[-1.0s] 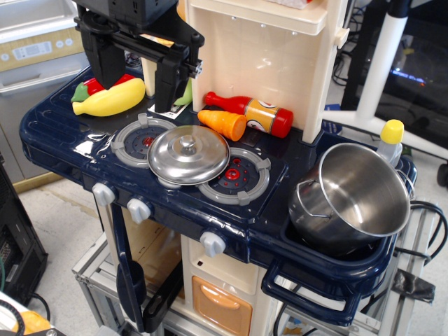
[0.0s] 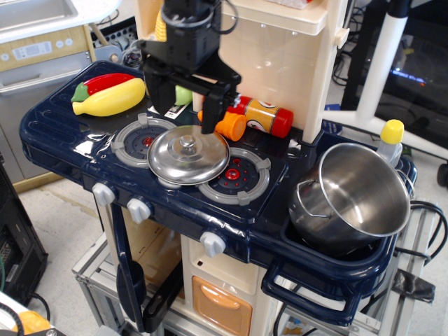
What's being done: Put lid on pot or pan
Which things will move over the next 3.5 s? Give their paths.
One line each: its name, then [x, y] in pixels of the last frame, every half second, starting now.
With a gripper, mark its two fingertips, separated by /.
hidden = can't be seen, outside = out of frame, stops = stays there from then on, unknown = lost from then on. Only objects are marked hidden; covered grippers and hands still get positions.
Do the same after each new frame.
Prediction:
silver pot lid: [188, 155] [188, 155] [188, 155] [231, 148] [257, 127] [323, 144] [340, 176] [351, 183]
black robot gripper: [162, 113]/[208, 132] [167, 135]/[203, 148] [174, 146]/[195, 154] [225, 134]/[245, 141] [253, 116]/[272, 127] [318, 134]/[335, 145] [334, 167]/[351, 177] [344, 174]/[361, 185]

